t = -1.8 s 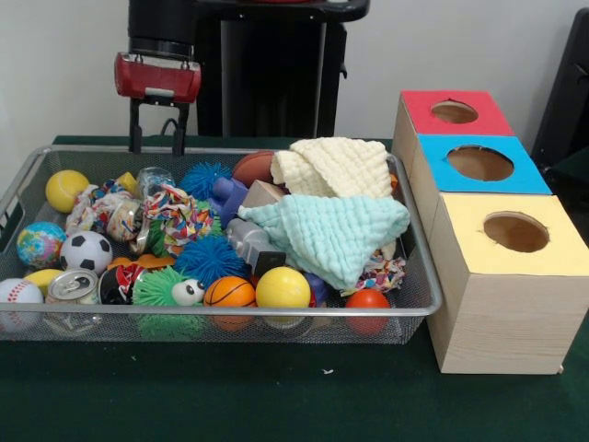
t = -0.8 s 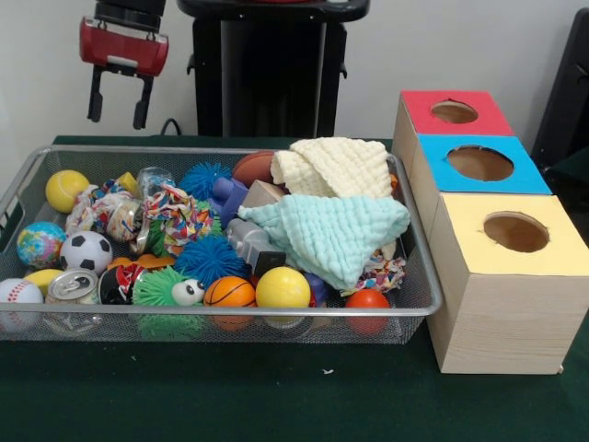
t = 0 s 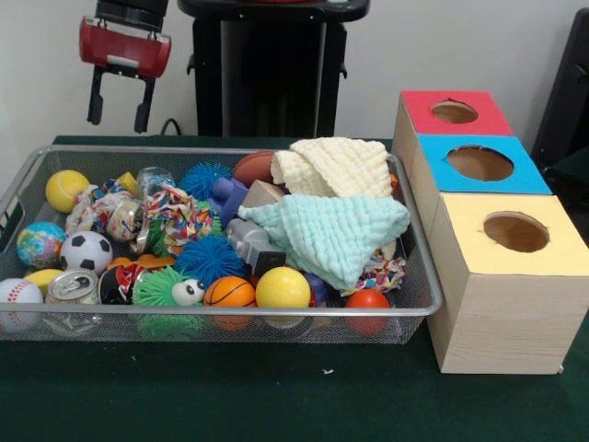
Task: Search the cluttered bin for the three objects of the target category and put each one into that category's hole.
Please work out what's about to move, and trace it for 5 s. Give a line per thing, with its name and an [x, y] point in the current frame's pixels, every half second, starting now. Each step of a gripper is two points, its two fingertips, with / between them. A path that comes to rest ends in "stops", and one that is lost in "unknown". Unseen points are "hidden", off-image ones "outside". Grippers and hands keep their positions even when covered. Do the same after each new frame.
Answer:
crushed clear plastic bottle: [155, 186] [155, 186] [155, 186] [155, 186] [155, 187] [155, 187] [153, 187] [140, 192] [122, 199] [117, 203] [110, 208]
yellow tennis ball: [68, 192] [68, 192] [68, 192] [68, 192] [68, 192] [68, 192] [68, 192] [66, 186] [63, 177] stops
yellow cheese wedge: [124, 190] [124, 190] [124, 190] [124, 190] [124, 190] [124, 190] [124, 190] [114, 191] [99, 192] stops
crumpled polka-dot paper: [96, 209] [96, 209] [96, 209] [96, 209] [96, 209] [96, 209] [96, 209] [89, 210] [76, 211] [70, 212] [61, 214]
gripper: [131, 129]/[96, 123] [137, 135]/[103, 129] [169, 146]/[134, 141] [197, 162]/[163, 159] [196, 175]/[164, 173] [183, 171]/[153, 169] [173, 176]/[143, 173] [154, 186]/[125, 182] [131, 191]/[102, 186] [123, 195]/[93, 190] [107, 202]/[76, 197]

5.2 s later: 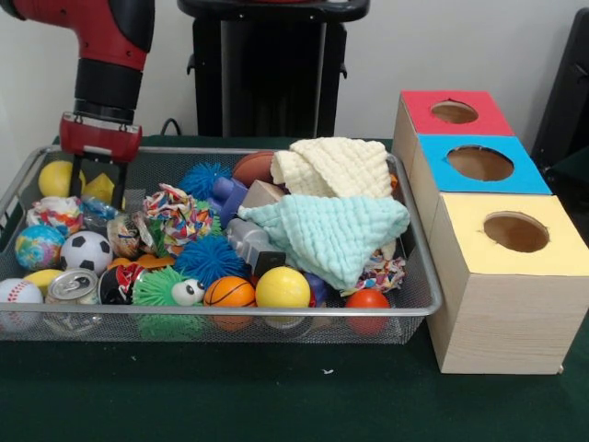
crushed clear plastic bottle: [106, 211] [99, 216] [103, 214] [105, 214] [123, 199] [131, 166] [131, 153] [131, 180] [133, 201] stops
yellow tennis ball: [62, 182] [61, 187] [63, 194] stops
gripper: [106, 208]/[76, 203] [101, 218]/[71, 214] [104, 224]/[101, 224] [113, 225]/[113, 225] [130, 213]/[130, 213] [139, 165]/[139, 165] [135, 151]/[135, 151] [169, 147]/[169, 147] [207, 128]/[207, 128] [236, 123]/[219, 124] [236, 123]/[205, 123]

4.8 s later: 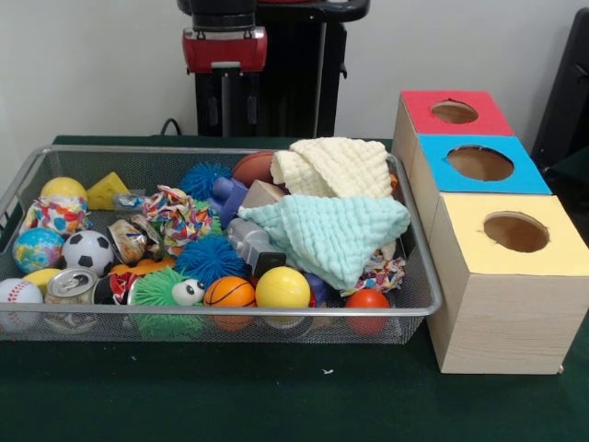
gripper: [246, 122]/[215, 123] [226, 124]/[195, 125] [215, 116]/[186, 121] [235, 100]/[209, 110] [243, 99]/[216, 110] [210, 110]/[180, 120] [167, 130]/[134, 138] [156, 151]/[125, 158] [162, 179]/[134, 186] [150, 181]/[121, 188] [151, 185]/[123, 193]

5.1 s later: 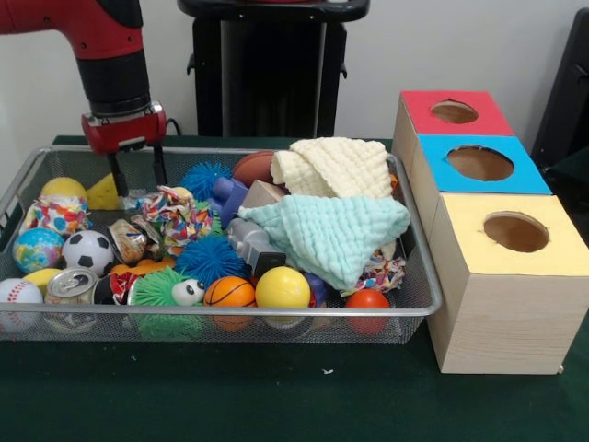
crushed clear plastic bottle: [138, 204] [142, 206] [142, 206] [132, 208] [132, 208] [130, 208] [130, 208] [132, 208] [133, 208] [115, 206] [107, 211]
gripper: [158, 190]/[131, 198] [162, 195]/[135, 204] [161, 195]/[134, 203] [151, 194]/[123, 202] [155, 195]/[126, 204] [158, 191]/[130, 199] [151, 192]/[121, 200] [158, 208]/[132, 214] [158, 209]/[133, 213] [124, 202]/[101, 205] [99, 194]/[85, 195]

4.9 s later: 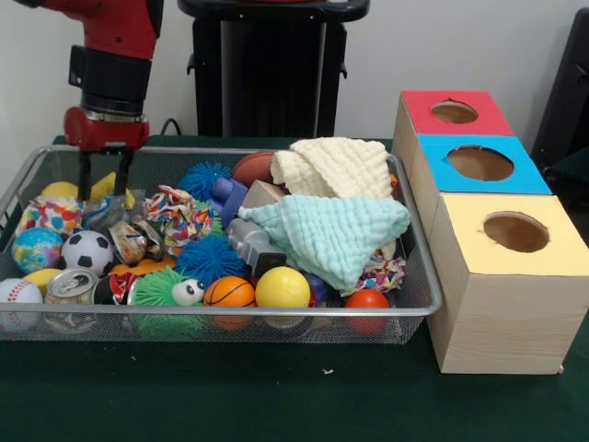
crushed clear plastic bottle: [105, 212] [123, 208] stops
yellow tennis ball: [62, 202] [60, 199] [58, 198] [62, 199] [68, 200] [76, 200] [83, 199] [73, 193] [68, 192] stops
gripper: [105, 195]/[84, 197] [69, 190]/[69, 190] [79, 198]/[47, 197] [65, 196]/[32, 195] [80, 192]/[49, 191] [98, 190]/[68, 191] [118, 187]/[88, 189] [140, 181]/[110, 185] [153, 181]/[122, 185] [162, 179]/[130, 183] [167, 178]/[136, 181]

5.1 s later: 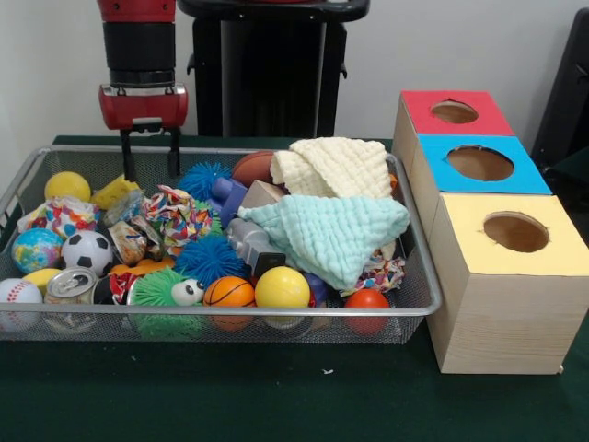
gripper: [167, 178]/[136, 181] [148, 178]/[117, 180] [132, 177]/[101, 178] [110, 172]/[78, 171] [93, 168]/[60, 167] [110, 172]/[77, 171] [161, 177]/[130, 178] [168, 172]/[138, 172] [126, 168]/[96, 167] [95, 171]/[66, 168] [85, 169]/[55, 164]

